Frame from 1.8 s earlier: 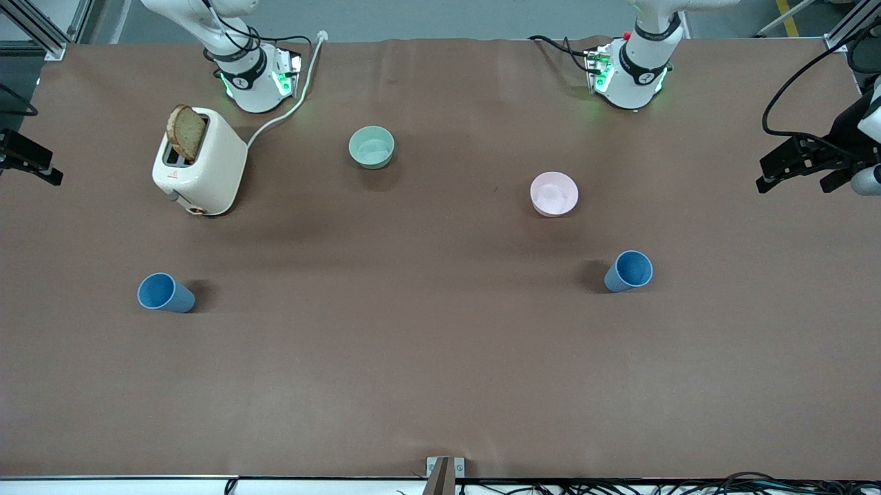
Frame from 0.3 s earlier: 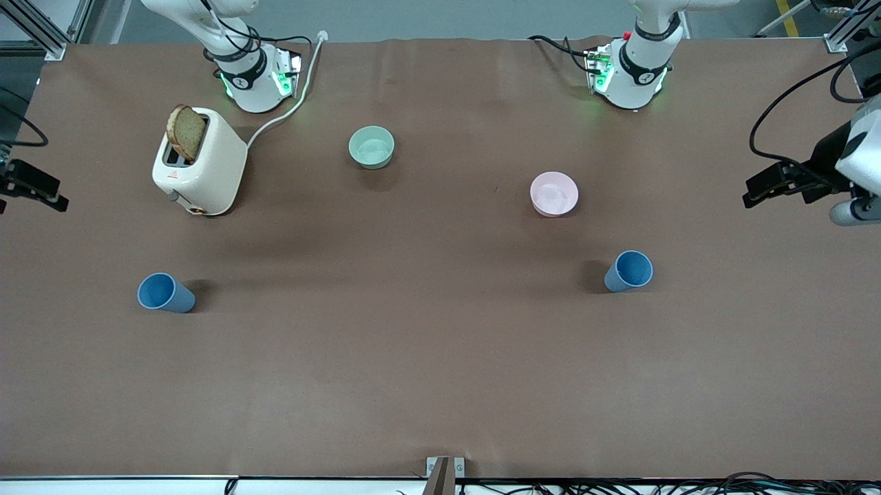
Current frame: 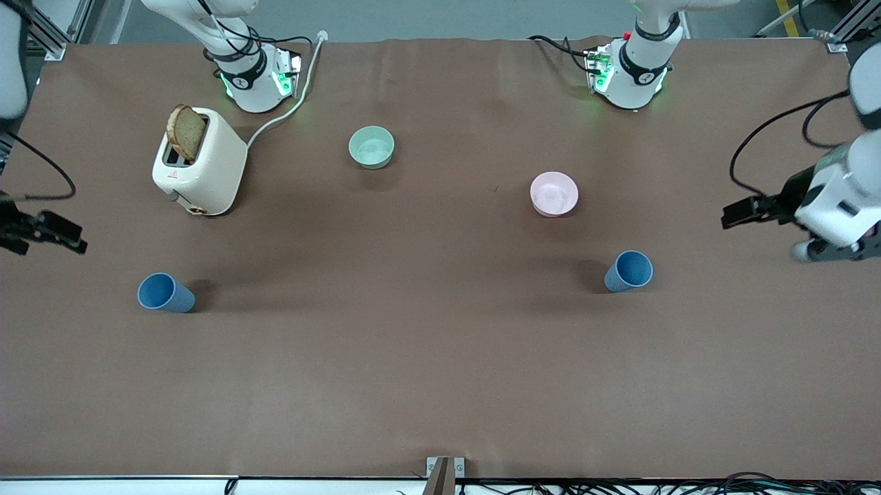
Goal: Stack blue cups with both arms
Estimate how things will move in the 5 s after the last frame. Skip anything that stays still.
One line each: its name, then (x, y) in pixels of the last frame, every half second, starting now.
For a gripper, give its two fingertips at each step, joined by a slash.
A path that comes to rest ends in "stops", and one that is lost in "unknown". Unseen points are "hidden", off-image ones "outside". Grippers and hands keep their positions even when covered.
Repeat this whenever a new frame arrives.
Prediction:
blue cup: (165, 293) (165, 293) (165, 293) (165, 293) (165, 293) (165, 293) (165, 293) (166, 294) (162, 295) (143, 283) (122, 254)
blue cup: (629, 271) (629, 271) (629, 271) (630, 274) (632, 277) (613, 291) (517, 271) hidden hidden hidden hidden
robot's left gripper: (726, 224)/(777, 220) (671, 270)/(714, 267) (639, 276)/(678, 275) (634, 274)/(668, 273) (646, 276)/(652, 276) (638, 292)/(641, 292) (533, 276)/(536, 277) (473, 253)/(475, 254) (468, 257)/(470, 258) (443, 248)/(445, 249) (437, 245)/(446, 250)
robot's right gripper: (28, 249)/(82, 249) (68, 298)/(115, 299) (106, 304)/(147, 305) (122, 292)/(161, 293) (122, 290)/(161, 291) (121, 289)/(160, 291) (132, 291)/(155, 292) (143, 292)/(146, 292) (143, 294)/(145, 294) (115, 287)/(117, 287) (94, 237)/(96, 237)

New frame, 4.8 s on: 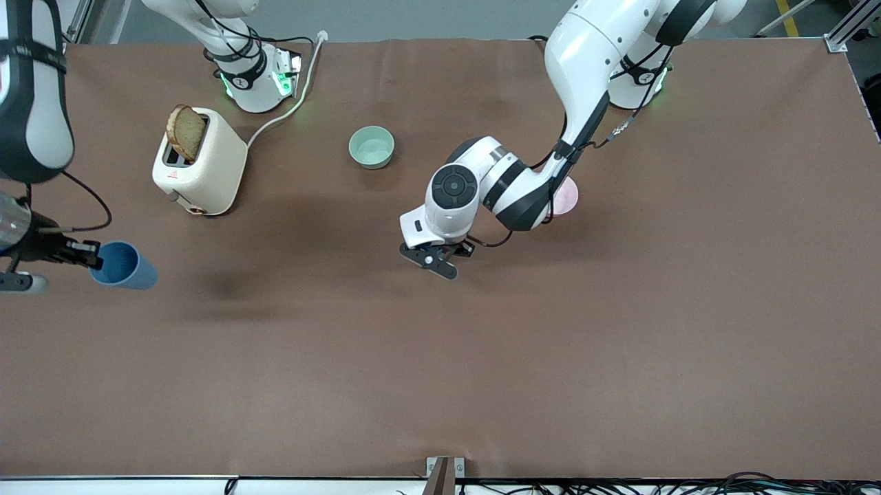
blue cup: (123, 265) (121, 240) (120, 216) (147, 207) (244, 228) (347, 226) (405, 224) (423, 232) (427, 236) (427, 243) (427, 243)
robot's left gripper: (442, 247)/(445, 248) (427, 244)/(449, 255) (569, 281)/(620, 288) (702, 283)/(758, 279) (786, 238)/(846, 232) (771, 227)/(829, 223) (765, 225)/(821, 220) (770, 221)/(827, 216) (770, 221)/(826, 216) (781, 220)/(840, 213) (775, 206)/(836, 201)
robot's right gripper: (96, 263)/(98, 263) (90, 203)/(92, 203) (84, 194)/(86, 194) (117, 204)/(119, 204) (214, 227)/(216, 227) (336, 224)/(337, 224) (387, 220)/(389, 220) (403, 229)/(405, 230) (406, 230)/(407, 230) (399, 227)/(413, 229) (354, 244)/(394, 249)

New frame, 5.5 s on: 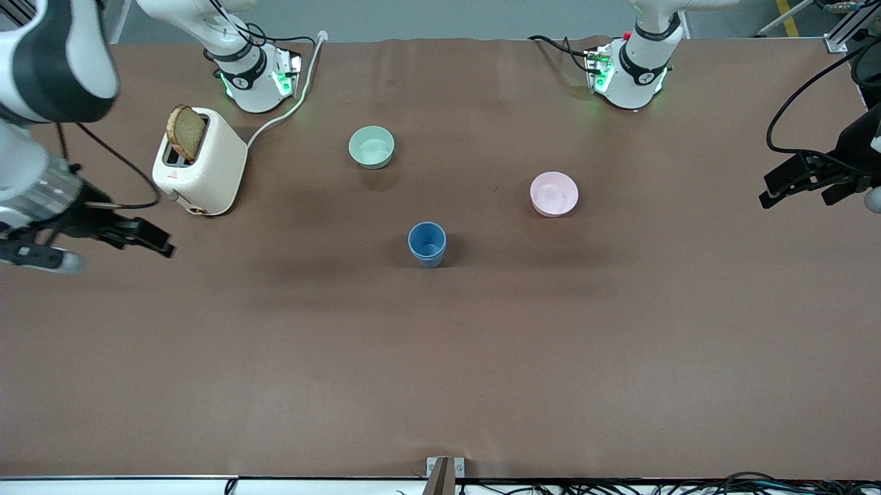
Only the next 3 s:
robot's right gripper: (129, 245)/(173, 253) (32, 216)/(79, 223) outside/(54, 172) outside/(54, 157) outside/(49, 155) outside/(58, 156) outside/(59, 156)

